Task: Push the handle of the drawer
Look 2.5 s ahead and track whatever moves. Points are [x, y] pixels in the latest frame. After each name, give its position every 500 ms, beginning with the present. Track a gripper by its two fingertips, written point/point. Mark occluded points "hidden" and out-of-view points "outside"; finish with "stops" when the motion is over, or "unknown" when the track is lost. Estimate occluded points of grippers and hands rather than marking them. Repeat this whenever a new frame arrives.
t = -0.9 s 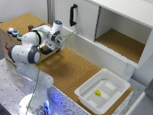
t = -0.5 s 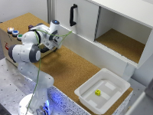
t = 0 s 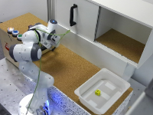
wooden drawer with black handle: [40, 44] [38, 42] [37, 41] stops
gripper: [51, 45]/[49, 44] [49, 44]/[47, 42] [50, 41]/[45, 38] [52, 39]/[46, 35] [52, 34]/[44, 31] [49, 27]/[41, 26]

